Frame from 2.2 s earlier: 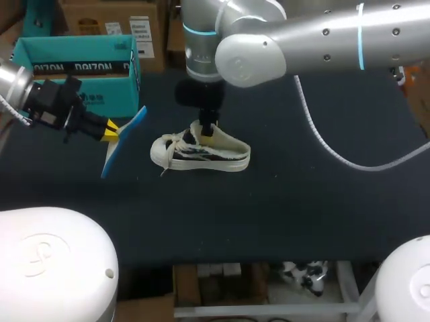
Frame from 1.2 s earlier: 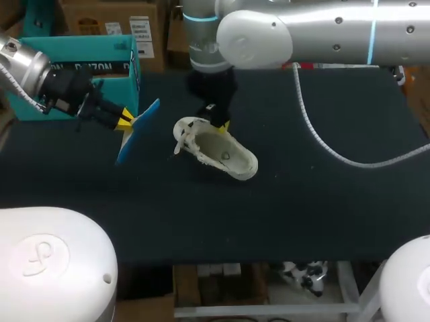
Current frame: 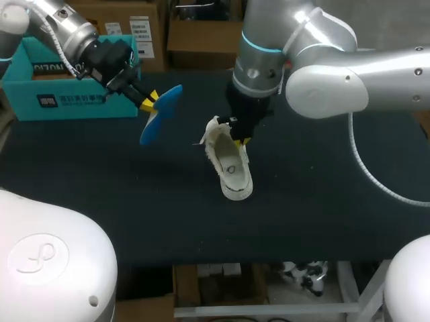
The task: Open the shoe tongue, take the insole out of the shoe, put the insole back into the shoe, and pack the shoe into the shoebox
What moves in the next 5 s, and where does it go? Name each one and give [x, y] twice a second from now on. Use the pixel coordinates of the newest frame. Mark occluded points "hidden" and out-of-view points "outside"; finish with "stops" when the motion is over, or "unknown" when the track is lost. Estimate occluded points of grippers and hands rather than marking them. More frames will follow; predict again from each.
blue and white insole: [160, 114] [175, 118] [183, 121] [188, 126] [195, 129] [198, 121] [201, 118] [211, 130] [221, 142] [227, 152] [231, 157]
robot's left gripper: [156, 103] [165, 107] [177, 108] [183, 125] [187, 119] [190, 112] [194, 107] [208, 117] [216, 128] [224, 140] [228, 145]
robot's right gripper: [241, 141] [252, 141] [256, 142] [276, 139] [282, 137] [272, 135] [272, 139] [265, 140] [258, 148] [247, 154] [244, 156]

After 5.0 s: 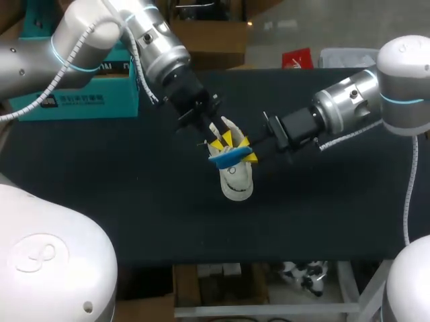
blue and white insole: [230, 157] [233, 156] [235, 157] [237, 159] [239, 162] [240, 161] [240, 157] [239, 156] [238, 158] [236, 161] [234, 162]
robot's left gripper: [228, 144] [228, 148] [210, 136] [197, 124] [197, 124] [199, 124] [194, 141] [193, 152] [201, 161] [211, 161] [219, 159]
robot's right gripper: [244, 156] [244, 157] [247, 163] [248, 164] [248, 163] [248, 163] [248, 159] [248, 159] [245, 157] [245, 161] [243, 164]

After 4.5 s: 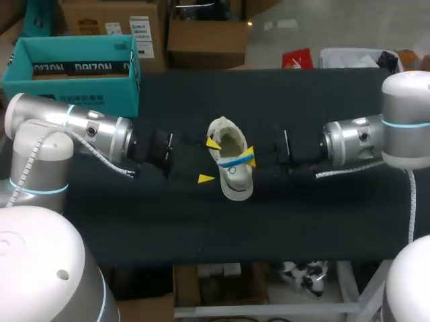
robot's left gripper: [211, 161] [219, 159] [221, 160] [223, 160] [223, 157] [224, 154] stops
robot's right gripper: [245, 161] [243, 164] [242, 163] [242, 166] [241, 167] [245, 165] [252, 166] [247, 173] [242, 166] stops

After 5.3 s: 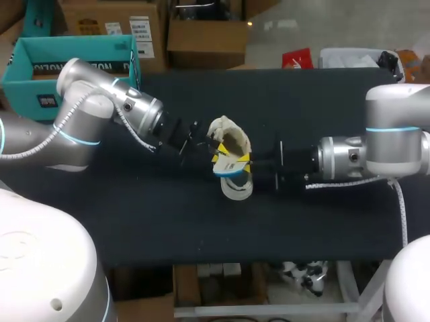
robot's left gripper: [224, 154] [220, 156] [224, 159] stops

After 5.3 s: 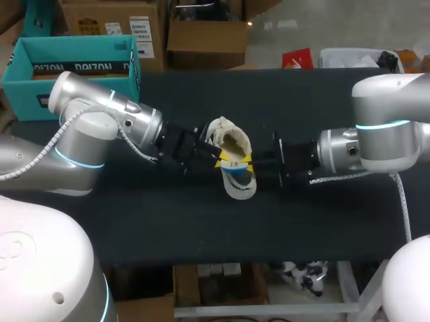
robot's left gripper: [225, 160] [225, 162] [227, 163] [229, 162] [229, 160] [230, 161] [230, 162] [230, 162] [230, 161] [224, 157] [210, 140]
robot's right gripper: [245, 165] [244, 166] [245, 168] [244, 168] [244, 166] [244, 167] [244, 170] [244, 169] [244, 168] [243, 172] [243, 178]

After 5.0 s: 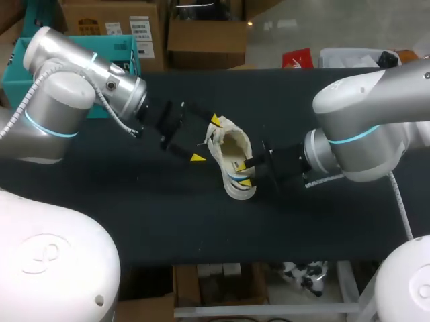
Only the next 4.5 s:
robot's left gripper: [210, 140] [194, 132] [193, 130] [193, 131] [193, 131] [186, 134] [185, 130] [192, 134] [194, 135] [205, 136]
robot's right gripper: [243, 178] [241, 172] [231, 175] [232, 180] [234, 175] [248, 166] [270, 152] [283, 145] [292, 143] [308, 143]

